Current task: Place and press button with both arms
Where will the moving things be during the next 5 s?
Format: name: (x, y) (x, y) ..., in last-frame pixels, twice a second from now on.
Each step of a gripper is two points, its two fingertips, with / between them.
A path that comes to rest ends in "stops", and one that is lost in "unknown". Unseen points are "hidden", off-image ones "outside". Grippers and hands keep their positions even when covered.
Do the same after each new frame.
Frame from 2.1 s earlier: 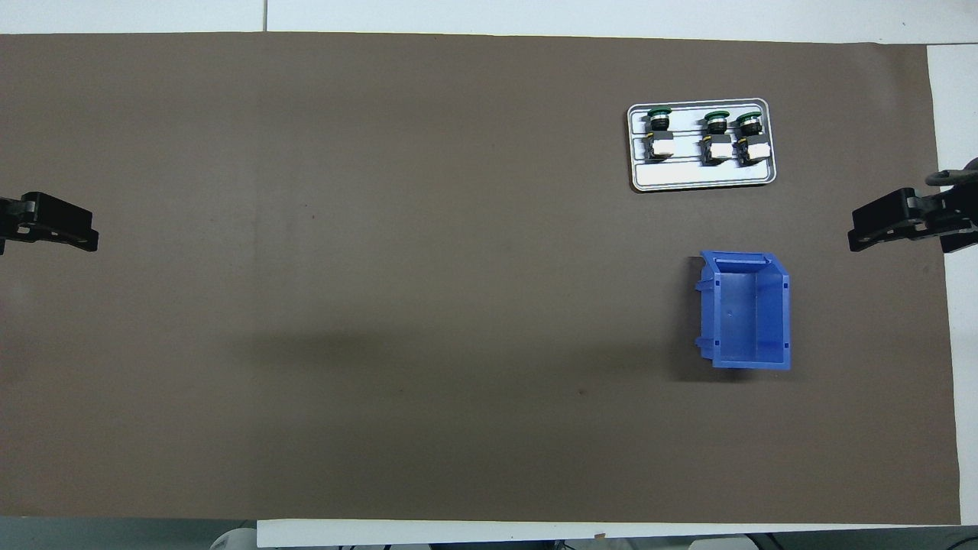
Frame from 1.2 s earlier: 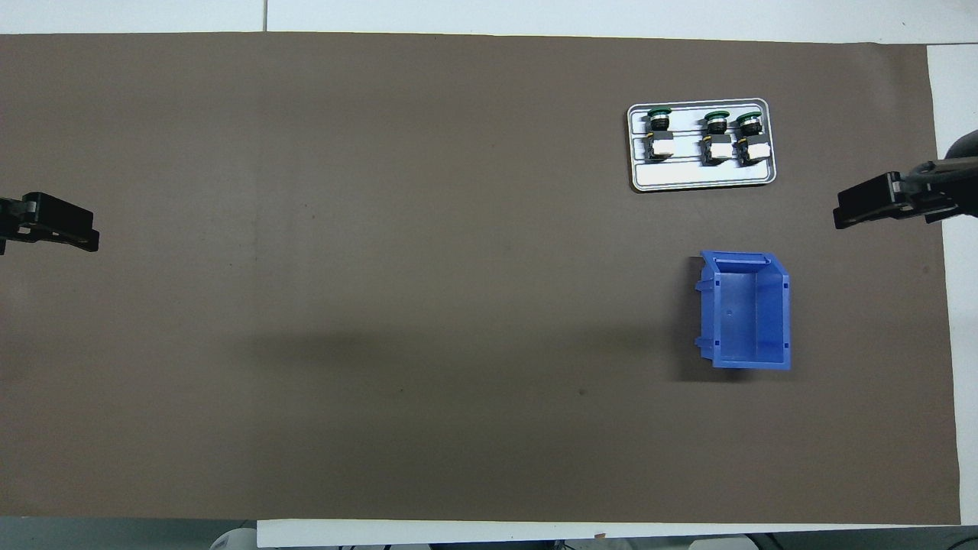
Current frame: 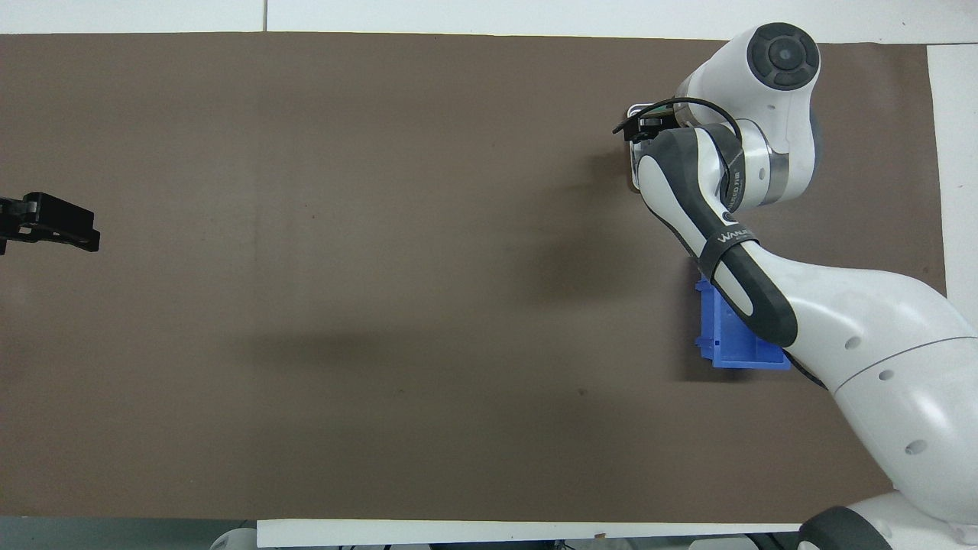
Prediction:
robot's right gripper: (686, 133)/(634, 137) (681, 138)/(640, 141) (670, 141)/(647, 143) (675, 142)/(651, 144) (619, 200)/(593, 195) (523, 260)/(502, 246) (494, 263)/(483, 240) (465, 278)/(460, 255) (462, 275)/(458, 248) (467, 275)/(456, 220) (628, 230)/(593, 170)

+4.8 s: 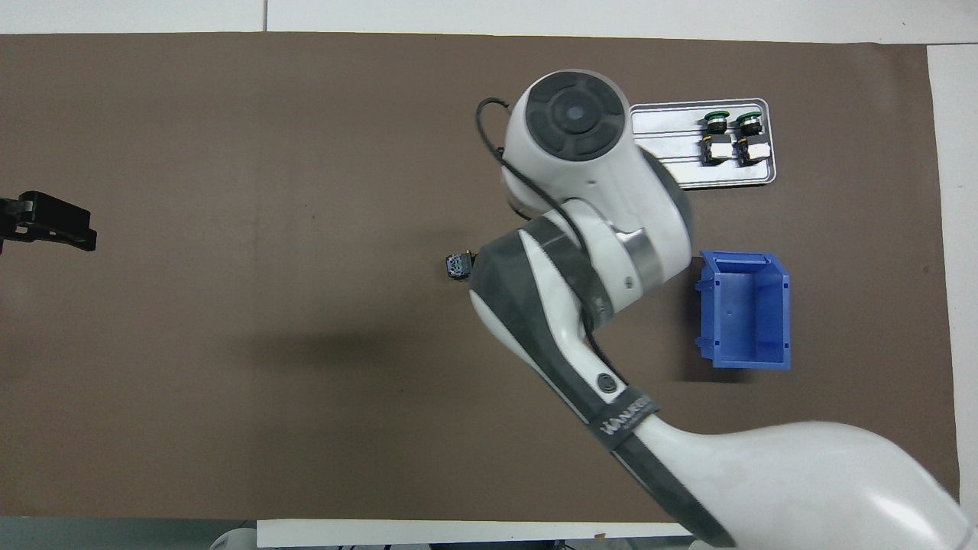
robot's left gripper: (85, 240)/outside (94, 241)/(6, 250) (103, 243)/(16, 256) (186, 240)/(106, 269) (271, 230)/(205, 272) (340, 231)/(294, 283) (399, 231)/(374, 290) (444, 234)/(431, 291) (470, 233)/(468, 288) (469, 232)/(477, 285) (474, 234)/(483, 285)
robot's right gripper: (549, 237)/(527, 177) (745, 232)/(690, 177) (918, 240)/(837, 204) (940, 251)/(855, 237) (957, 245)/(869, 242) (956, 248)/(869, 247) (947, 250)/(861, 250) stops

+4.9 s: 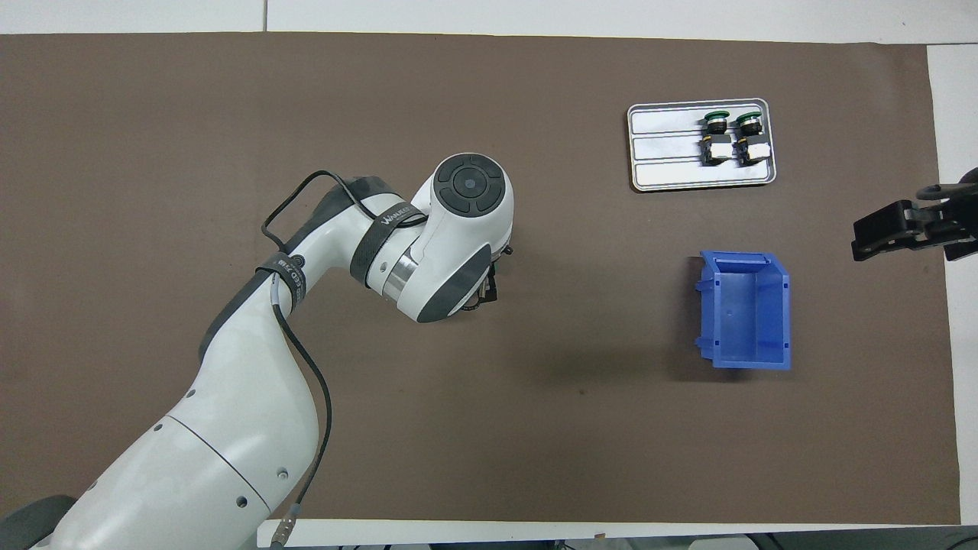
green push button: hidden hidden hidden hidden hidden hidden (453, 242) (459, 239) (463, 229) (469, 224) (475, 226)
robot's left gripper: (473, 232)/(482, 283) (478, 237)/(487, 283) (479, 244)/(486, 278) (481, 253)/(484, 270) (482, 248)/(486, 266) (474, 228)/(477, 247) (454, 233)/(456, 253) (462, 230)/(462, 250) (465, 213)/(464, 234) (470, 216)/(470, 237) (481, 210)/(482, 232)

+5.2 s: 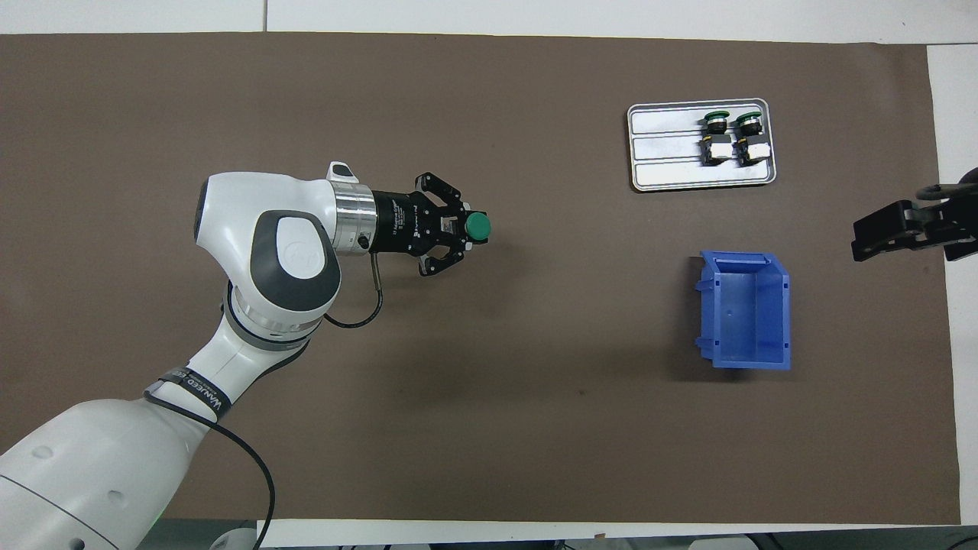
robot's left gripper: (479, 214)/(480, 235) (472, 221)/(474, 241) (472, 233)/(472, 253) stops

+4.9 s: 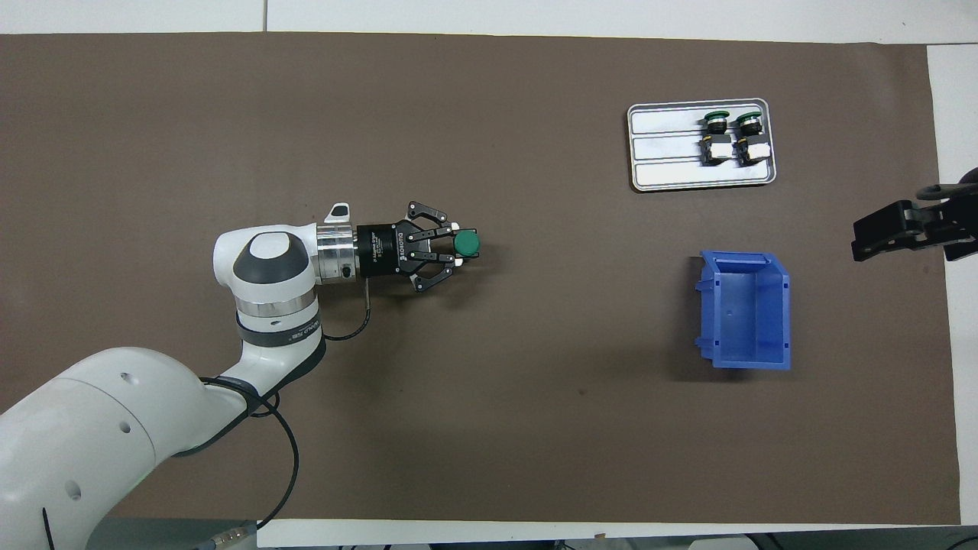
robot's left gripper: (471, 231)/(473, 250) (472, 232)/(474, 251) (472, 232)/(474, 251) (470, 230)/(472, 250) (458, 212)/(464, 266) (457, 209)/(463, 264) (438, 196)/(444, 253) (392, 188)/(392, 249) (338, 192)/(322, 249) (281, 192)/(244, 241) (235, 188)/(181, 225)

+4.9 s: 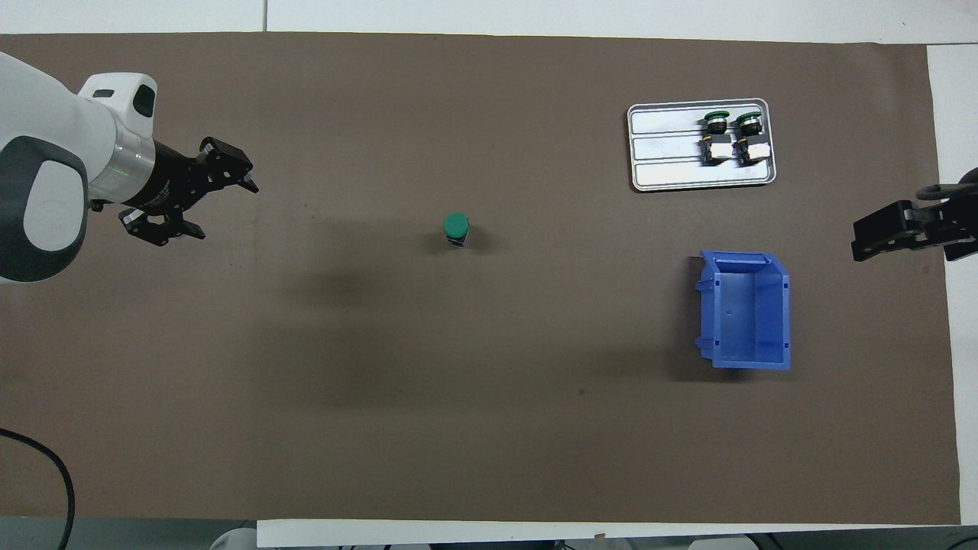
robot's left gripper: (247, 187)/(197, 229) (192, 201)/(125, 221) (159, 227)/(85, 235) (93, 246)/(7, 254) (88, 249)/(0, 256) (75, 251)/outside (60, 250)/outside (58, 250)/outside (82, 244)/(11, 255) (280, 228)/(266, 232) (401, 225)/(397, 227)

